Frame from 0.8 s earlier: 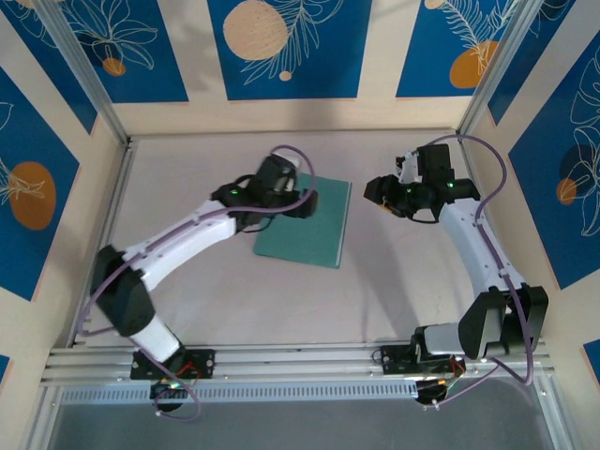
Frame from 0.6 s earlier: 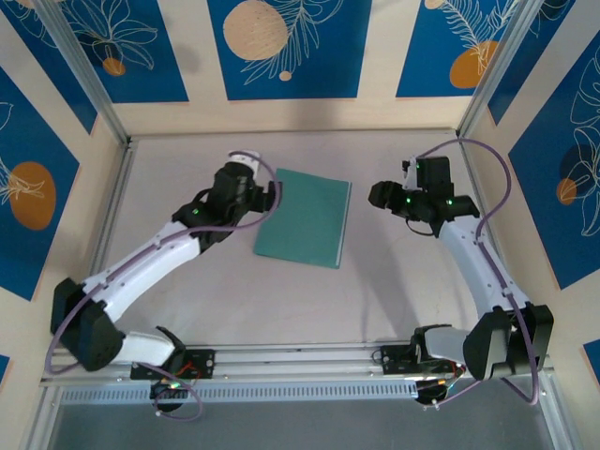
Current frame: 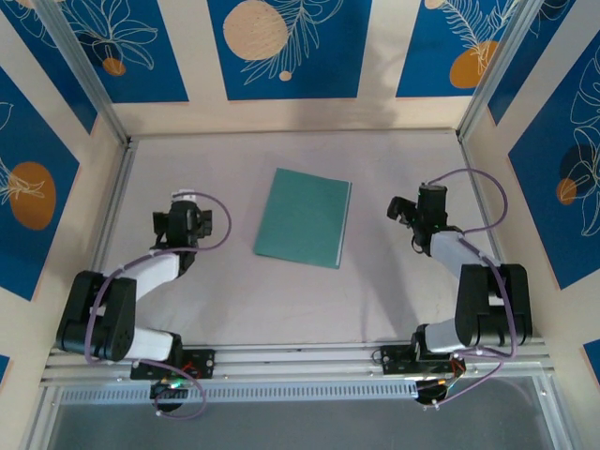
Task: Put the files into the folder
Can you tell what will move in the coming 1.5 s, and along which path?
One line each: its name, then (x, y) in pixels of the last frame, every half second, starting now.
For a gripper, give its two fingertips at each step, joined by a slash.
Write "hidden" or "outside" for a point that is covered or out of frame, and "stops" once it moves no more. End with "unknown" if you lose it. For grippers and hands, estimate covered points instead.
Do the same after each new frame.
robot's right gripper: (399, 205)/(429, 216) (382, 205)/(412, 208) stops

